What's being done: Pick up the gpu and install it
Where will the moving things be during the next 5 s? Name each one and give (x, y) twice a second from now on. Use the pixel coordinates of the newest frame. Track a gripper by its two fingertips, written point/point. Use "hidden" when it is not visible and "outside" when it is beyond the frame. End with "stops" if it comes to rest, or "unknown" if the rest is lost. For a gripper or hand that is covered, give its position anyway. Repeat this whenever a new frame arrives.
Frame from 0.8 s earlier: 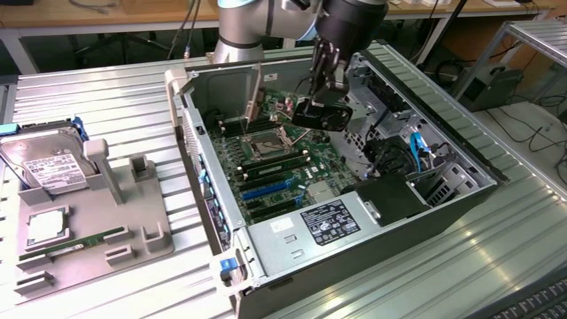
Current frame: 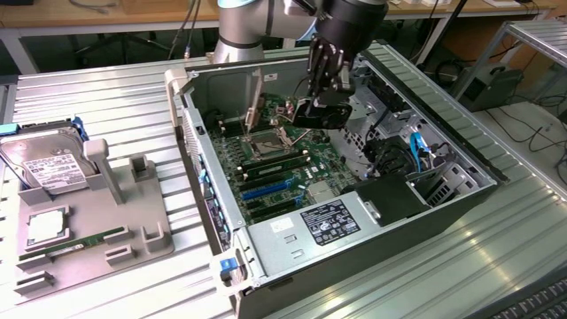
graphics card: (299, 110) (301, 112) (302, 114) (303, 117) (304, 122) (303, 128) (293, 136) (283, 144) (273, 152) (276, 154) (279, 156)
gripper: (310, 107)/(312, 114) (310, 107)/(313, 115) (311, 108)/(315, 115) (312, 109)/(317, 116) (314, 114)/(319, 122) (312, 122)/(316, 129) (300, 130)/(305, 137) (287, 138)/(291, 146) (280, 145)/(284, 153) (286, 146)/(290, 154) (285, 150)/(289, 158)

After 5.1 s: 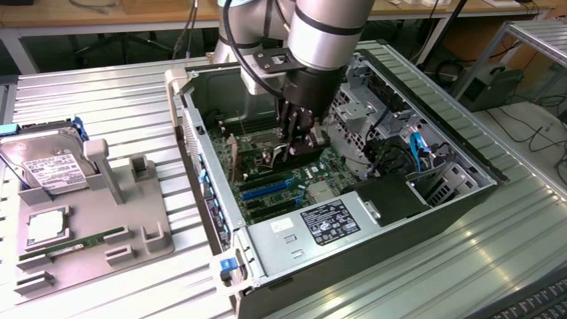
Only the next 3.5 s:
graphics card: (279, 157) (276, 160) (273, 164) (269, 168) (267, 172) (267, 175) stops
gripper: (285, 151)/(289, 158) (278, 155)/(282, 163) (277, 159)/(281, 166) (275, 162)/(279, 170) (273, 167)/(277, 174) (273, 169)/(277, 176) stops

